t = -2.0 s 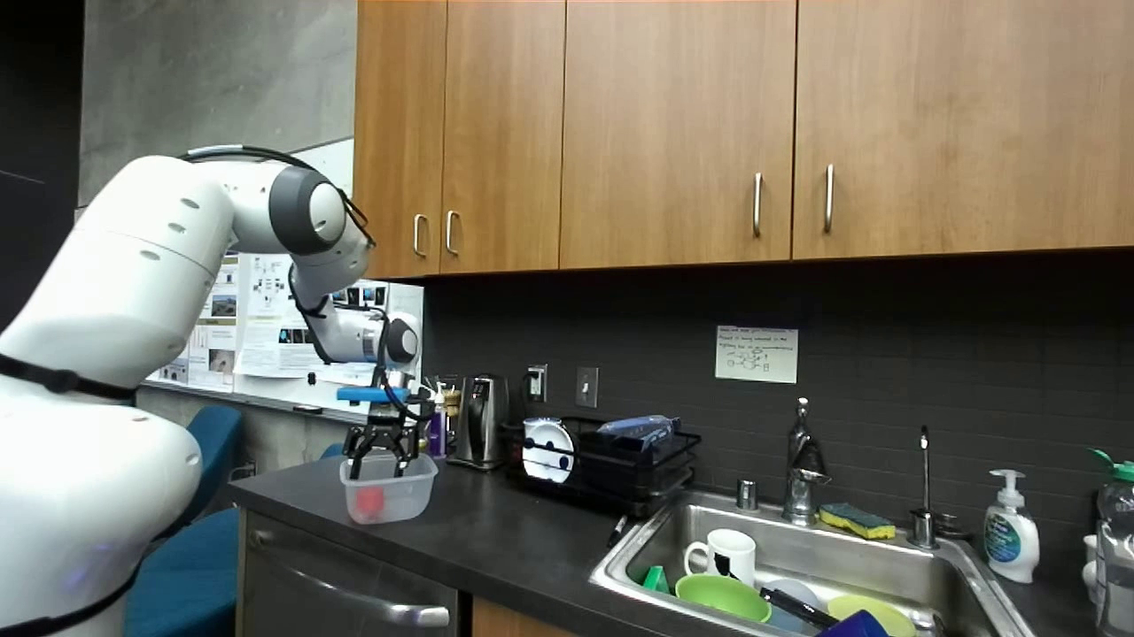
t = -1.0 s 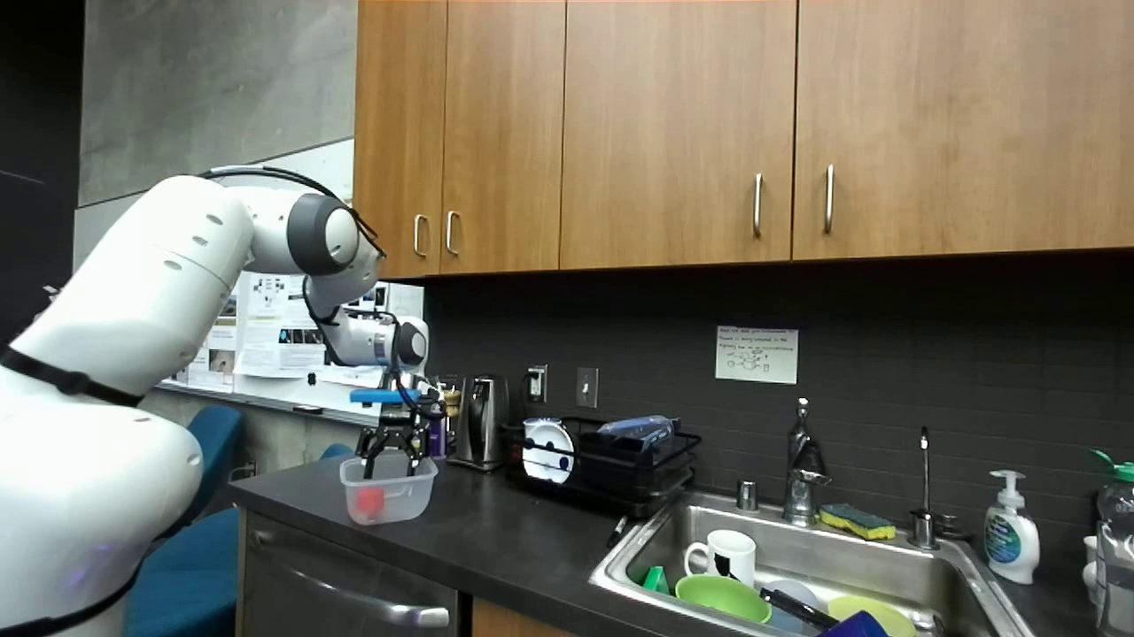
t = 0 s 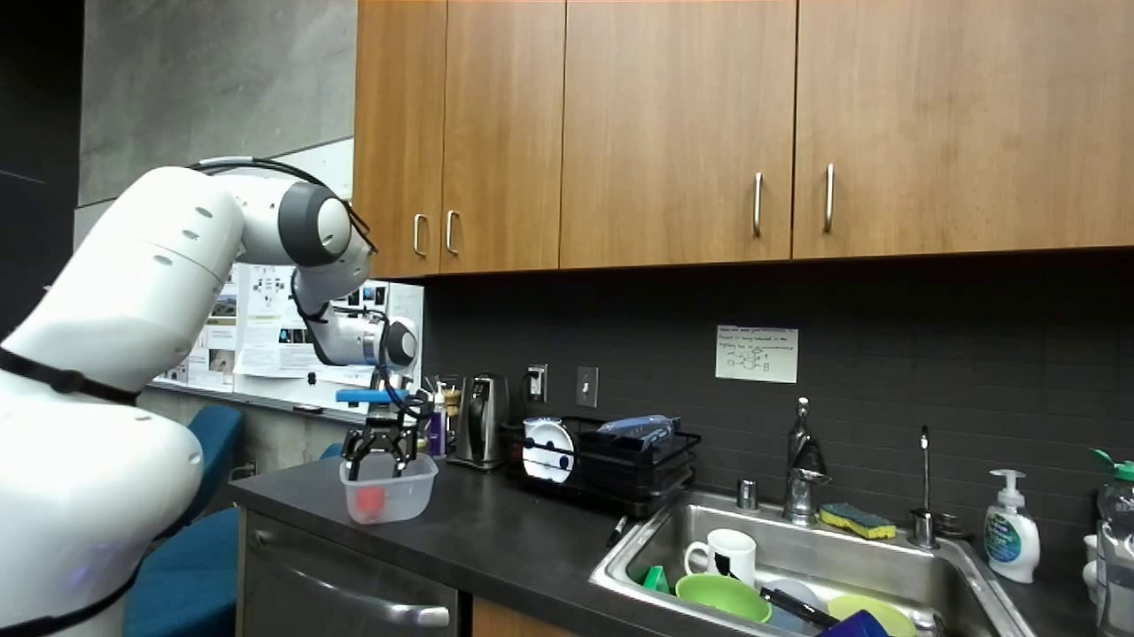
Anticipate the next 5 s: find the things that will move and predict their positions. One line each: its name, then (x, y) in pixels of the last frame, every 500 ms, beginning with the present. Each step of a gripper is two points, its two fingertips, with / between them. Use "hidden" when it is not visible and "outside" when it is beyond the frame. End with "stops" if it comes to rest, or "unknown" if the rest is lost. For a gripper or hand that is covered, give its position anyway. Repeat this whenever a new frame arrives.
gripper: (395, 483)/(355, 482) (385, 499)/(346, 496) (379, 505)/(353, 503) (375, 499)/(373, 498) (390, 491)/(377, 490) (392, 485)/(358, 484) (393, 476)/(353, 475) (394, 486)/(353, 484) (393, 475)/(354, 472) (380, 452)/(343, 445) (388, 453)/(352, 445)

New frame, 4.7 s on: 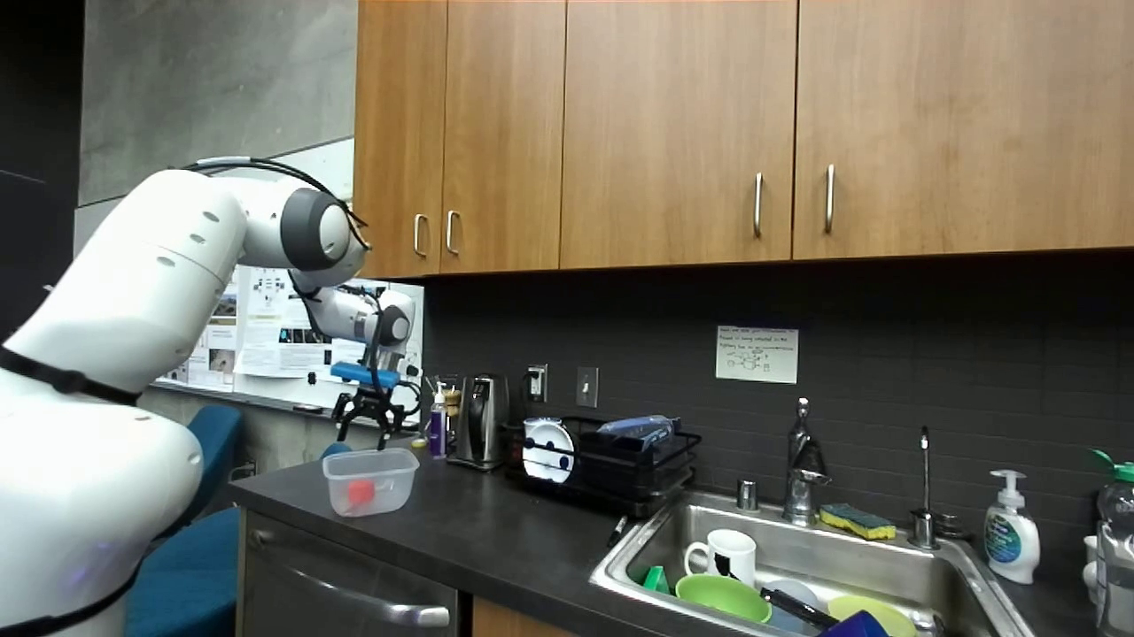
gripper: (380, 450)/(343, 442) (396, 456)/(360, 448) (408, 461)/(372, 454) (399, 474)/(362, 468) (390, 476)/(352, 470) (381, 465)/(340, 464) (377, 462)/(337, 460) (380, 466)/(339, 465) (384, 480)/(344, 478) (384, 479)/(345, 477) (391, 495)/(352, 493)

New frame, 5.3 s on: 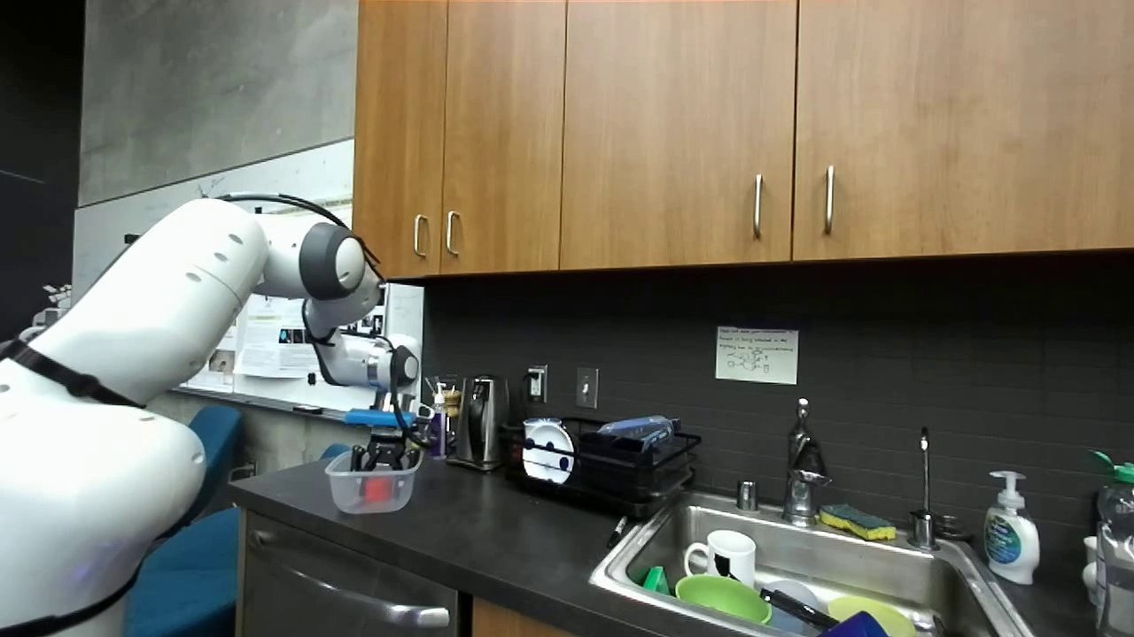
red measuring cup: (374, 490) (384, 483) (394, 475) (399, 469) (404, 462) (413, 449) (429, 419) (435, 449) (441, 469) (443, 470) (452, 480)
gripper: (396, 497)/(365, 495) (399, 493)/(376, 491) (409, 482)/(386, 481) (413, 474)/(390, 471) (412, 478)/(389, 474) (433, 455)/(410, 452) (446, 431)/(424, 428) (450, 464)/(429, 456) (455, 485)/(436, 473) (457, 487)/(438, 474) (464, 496)/(446, 482)

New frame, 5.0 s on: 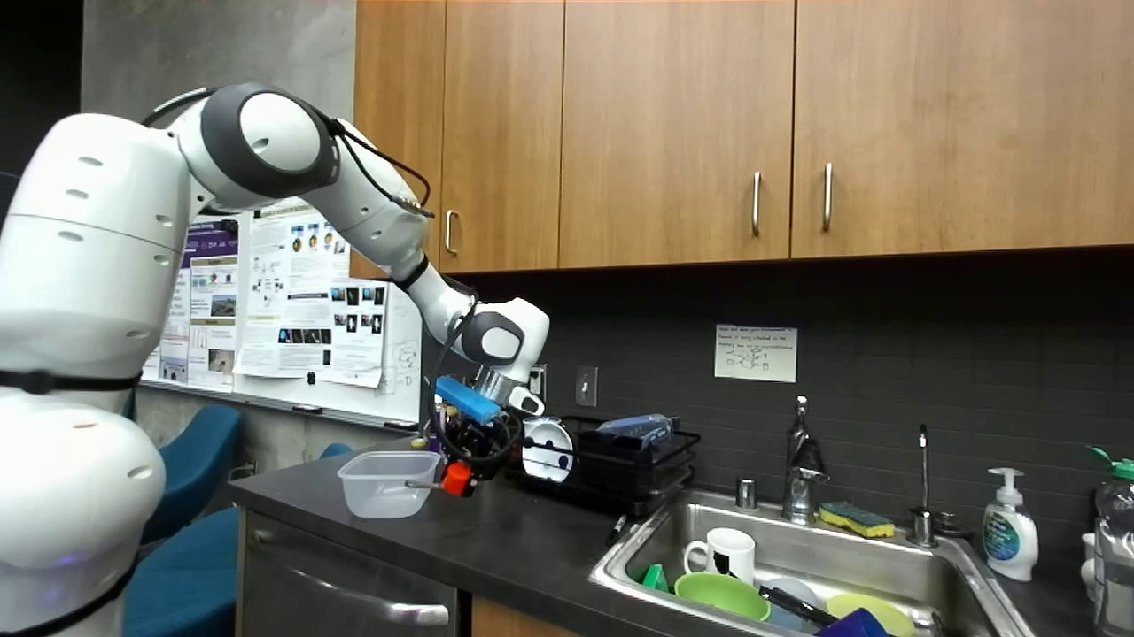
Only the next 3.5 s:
red measuring cup: (452, 480) (477, 481) (489, 490) (494, 500) (497, 506) stops
gripper: (464, 496)/(446, 482) (494, 494)/(472, 485) (507, 502)/(484, 496) (510, 511)/(487, 506) (516, 510)/(485, 503) stops

